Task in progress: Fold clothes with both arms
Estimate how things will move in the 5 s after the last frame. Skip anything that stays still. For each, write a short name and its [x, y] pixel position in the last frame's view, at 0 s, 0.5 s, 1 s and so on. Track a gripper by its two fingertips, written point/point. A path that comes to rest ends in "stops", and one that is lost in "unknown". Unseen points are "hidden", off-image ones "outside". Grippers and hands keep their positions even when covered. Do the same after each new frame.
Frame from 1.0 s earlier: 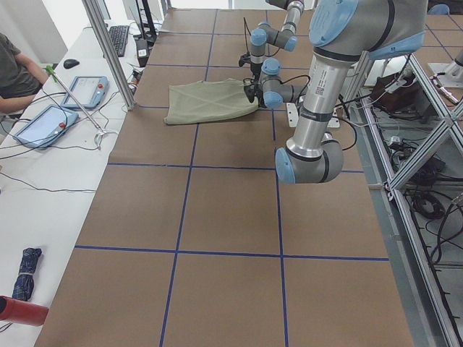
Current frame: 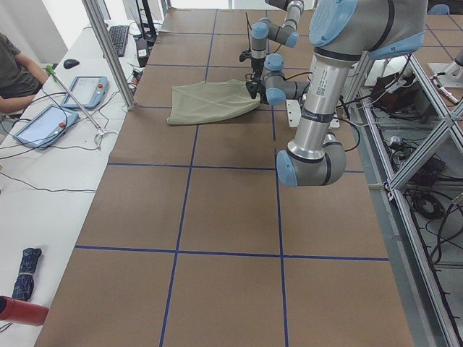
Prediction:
robot's left gripper: [263, 102]/[263, 101] [274, 99]/[274, 98] [269, 98]/[269, 97] [244, 98]/[244, 97] [227, 98]/[226, 97] [213, 101]/[213, 100] [192, 104]/[191, 101] [182, 114]/[178, 101] [181, 127]/[181, 112] [162, 160]/[170, 145] [159, 209]/[174, 192]
robot's right gripper: [258, 87]/[259, 87] [271, 78]/[271, 77] [262, 79]/[262, 78] [235, 75]/[235, 74] [215, 77]/[216, 77] [209, 81]/[209, 80] [200, 84]/[203, 83] [190, 83]/[200, 79] [191, 72]/[199, 67] [197, 37]/[198, 29] [213, 14]/[210, 7]

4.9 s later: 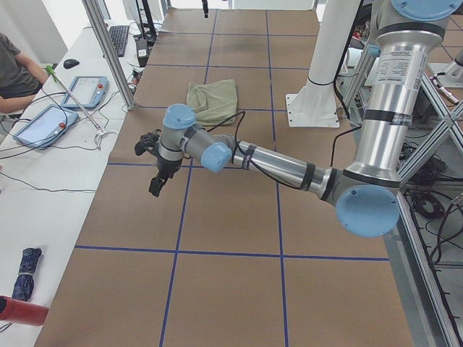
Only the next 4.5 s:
robot's left gripper: [157, 199]/[171, 182] [174, 240]/[189, 220] [175, 252]/[189, 230] [188, 254]/[200, 230] [199, 255]/[208, 230] stops
robot's right gripper: [209, 18]/[207, 10] [228, 7]/[225, 1] [233, 5]/outside [235, 6]/[233, 0] stops

